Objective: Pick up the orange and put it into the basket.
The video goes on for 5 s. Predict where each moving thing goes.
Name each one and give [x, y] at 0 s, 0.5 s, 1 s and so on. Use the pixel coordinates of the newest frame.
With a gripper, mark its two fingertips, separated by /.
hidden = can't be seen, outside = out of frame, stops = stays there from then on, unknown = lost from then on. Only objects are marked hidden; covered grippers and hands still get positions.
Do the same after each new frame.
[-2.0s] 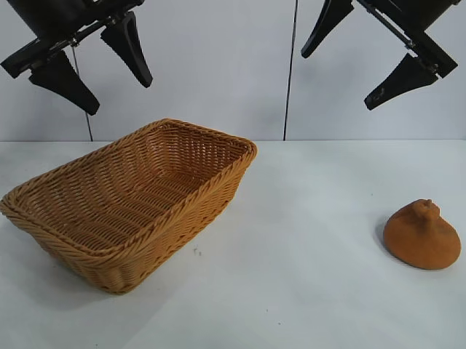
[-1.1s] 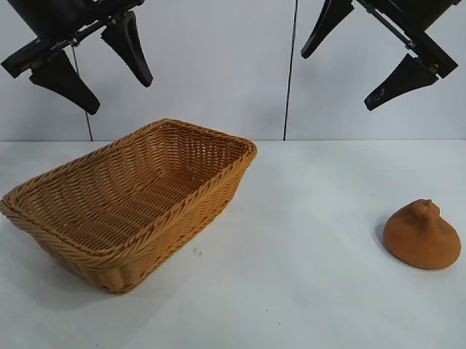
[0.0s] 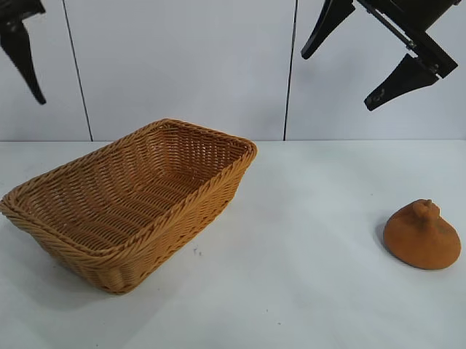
brown wicker basket: [129, 203] [129, 203] [129, 203] [143, 194] [154, 171] [187, 200] [195, 217] stops
left gripper: [0, 135]/[44, 103] [6, 248]/[70, 196] [46, 270]/[82, 236] [49, 238]/[64, 214] [46, 184]/[60, 175] [79, 192]/[95, 193] [71, 206]/[126, 201] [26, 134]/[95, 134] [0, 113]/[21, 113] outside outside
right gripper: [304, 57]/[368, 108] [304, 57]/[368, 108] [304, 58]/[368, 109] [304, 59]/[369, 110] [304, 59]/[369, 110] [304, 59]/[369, 111] [304, 59]/[369, 111] [304, 59]/[369, 111] [304, 59]/[369, 111] [300, 53]/[364, 108] [296, 47]/[358, 105]

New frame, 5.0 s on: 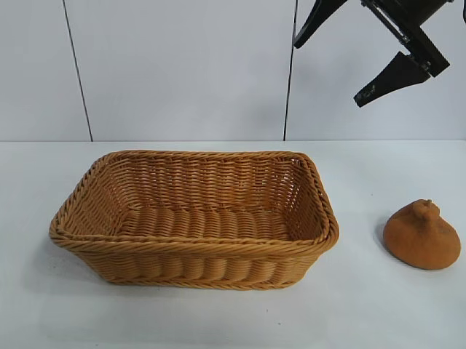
orange with knobby top: [422, 236] [422, 236] [422, 236] [422, 236] [422, 228] [419, 117] [345, 81] [238, 106] [224, 210] [219, 214] [217, 216]
right gripper: [296, 47]/[358, 105] [303, 51]/[366, 105] [356, 82]/[433, 108] [392, 129]/[465, 133] [394, 225]/[453, 228] [411, 118]/[438, 105] [336, 80]/[368, 66] [231, 107]/[262, 90] [219, 201]/[248, 186] [220, 124]/[274, 121] [289, 73]/[356, 77]

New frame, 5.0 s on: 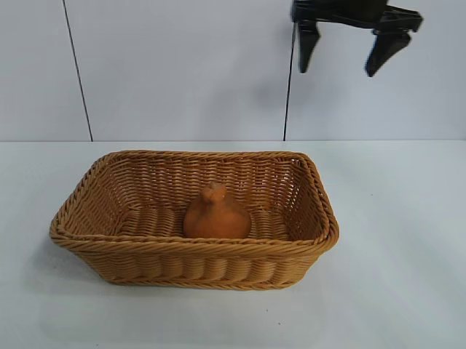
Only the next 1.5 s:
right gripper: [303, 72]/[369, 76] [376, 117]/[416, 120] [450, 161]/[462, 164] outside

